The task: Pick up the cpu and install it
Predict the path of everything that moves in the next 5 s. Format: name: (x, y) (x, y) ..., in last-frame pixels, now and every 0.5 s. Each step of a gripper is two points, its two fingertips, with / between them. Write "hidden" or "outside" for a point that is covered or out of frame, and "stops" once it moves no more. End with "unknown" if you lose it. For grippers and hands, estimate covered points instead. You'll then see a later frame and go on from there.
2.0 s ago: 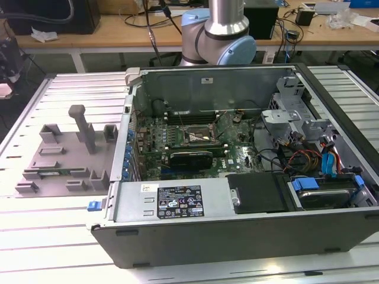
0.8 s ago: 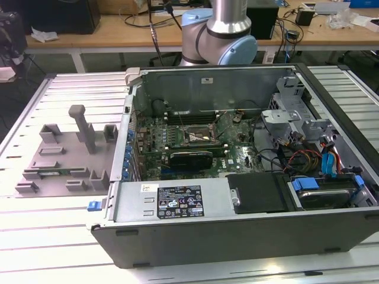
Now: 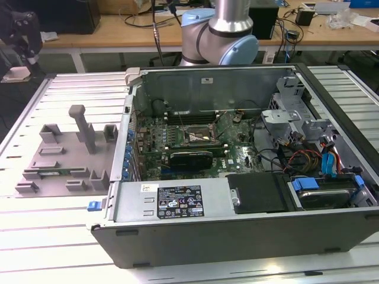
silver square CPU: (17, 75) (23, 74) (30, 74) (39, 73) (52, 73) (65, 72) (79, 72) (94, 71) (105, 71) (112, 71) (120, 70)
gripper: (38, 82)/(13, 84) (46, 81)/(21, 83) (53, 81)/(27, 83) (62, 81)/(37, 83) (74, 80)/(49, 82) (84, 80)/(59, 82) (95, 79)/(70, 81) (113, 79)/(89, 80) (122, 78)/(97, 80) (129, 78)/(104, 80) (138, 78)/(113, 79)

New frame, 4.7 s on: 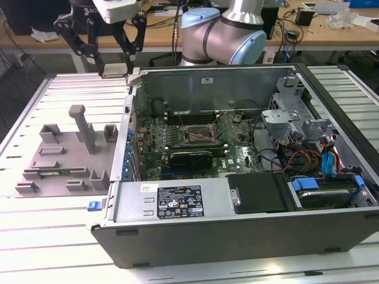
silver square CPU: (115, 70) (124, 70) (133, 70) (142, 70) (146, 71) (159, 77) (167, 83) (173, 88) (179, 93) (186, 97) (192, 102)
gripper: (132, 78)/(107, 80) (141, 77)/(117, 79) (153, 77)/(129, 79) (156, 77)/(132, 79) (162, 79)/(138, 80) (175, 85)/(152, 87) (181, 90)/(159, 92) (185, 95)/(163, 96) (190, 99)/(168, 100) (198, 103)/(177, 105) (203, 107)/(183, 108)

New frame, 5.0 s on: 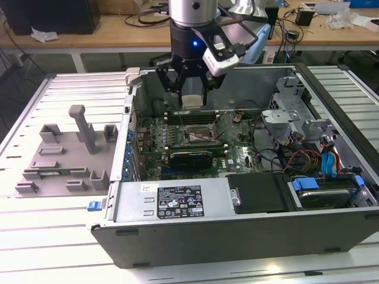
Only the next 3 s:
silver square CPU: (192, 102) (194, 105) (196, 108) (198, 111) (200, 114) stops
gripper: (203, 107)/(183, 108) (206, 109)/(186, 110) (208, 113)/(189, 114) (210, 115)/(191, 117) stops

